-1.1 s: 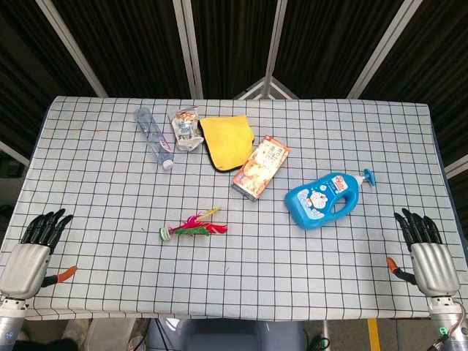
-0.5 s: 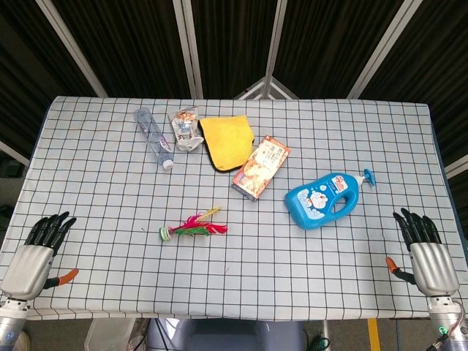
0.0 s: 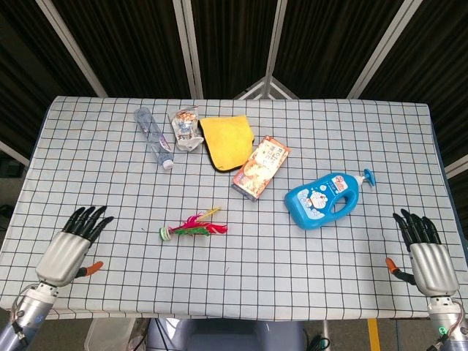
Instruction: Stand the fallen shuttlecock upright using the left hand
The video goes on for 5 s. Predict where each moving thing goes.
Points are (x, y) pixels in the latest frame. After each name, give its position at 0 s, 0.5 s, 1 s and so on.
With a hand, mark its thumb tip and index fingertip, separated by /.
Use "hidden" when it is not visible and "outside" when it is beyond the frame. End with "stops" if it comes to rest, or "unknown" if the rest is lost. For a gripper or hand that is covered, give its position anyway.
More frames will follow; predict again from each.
colorful feather shuttlecock: (193, 227) (193, 227) (193, 227) (193, 227) (193, 227) (193, 228) (195, 230) (181, 215) (171, 217) (163, 220) (165, 221)
left robot hand: (102, 263)/(113, 217) (162, 244)/(170, 222) (188, 238)/(194, 220) (199, 237)/(203, 223) (200, 236)/(203, 225) (198, 234)/(200, 226) (195, 229)/(196, 224) (179, 224)/(180, 222) (164, 229)/(166, 217) (152, 246)/(155, 204) (118, 252)/(118, 201)

